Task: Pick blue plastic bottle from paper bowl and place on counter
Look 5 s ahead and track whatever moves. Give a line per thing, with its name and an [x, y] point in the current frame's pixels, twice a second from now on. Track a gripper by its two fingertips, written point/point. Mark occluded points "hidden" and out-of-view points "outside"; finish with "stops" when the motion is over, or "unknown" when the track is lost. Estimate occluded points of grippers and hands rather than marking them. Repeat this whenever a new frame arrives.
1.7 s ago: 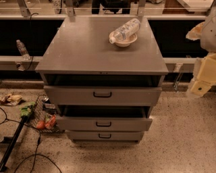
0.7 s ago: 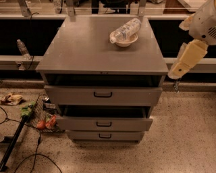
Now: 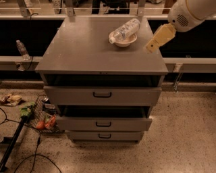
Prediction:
robot gripper: [145, 51]/[164, 27] [142, 45]/[161, 23] [133, 42]/[160, 28] [124, 37]/[163, 34] [124, 34]/[164, 36] [125, 29]/[163, 39] [127, 18]/[161, 44] [120, 8]/[152, 36] [111, 3]/[143, 31] [110, 5]/[142, 31] [108, 9]/[140, 31]

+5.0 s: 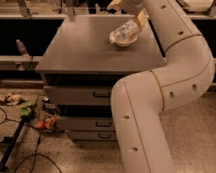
clear plastic bottle with blue label: [126, 30] [126, 30] [126, 30] [125, 31] [124, 31] [121, 32] [120, 31] [121, 27] [116, 26] [108, 30] [101, 33]
robot gripper: [108, 9]/[140, 31] [109, 15]/[140, 32] [110, 20]/[139, 33] [110, 24]/[136, 34] [108, 26]/[135, 36] [111, 29]/[129, 36] [112, 29]/[128, 35] [112, 26]/[129, 31] [107, 27]/[123, 31] [99, 30]/[114, 35] [93, 34]/[109, 36]

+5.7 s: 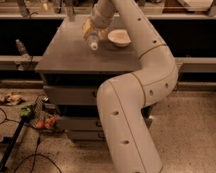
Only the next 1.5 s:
robot gripper: [85, 38]/[102, 38] [86, 38]/[102, 36] [83, 37]/[103, 36] [79, 37]/[104, 36]

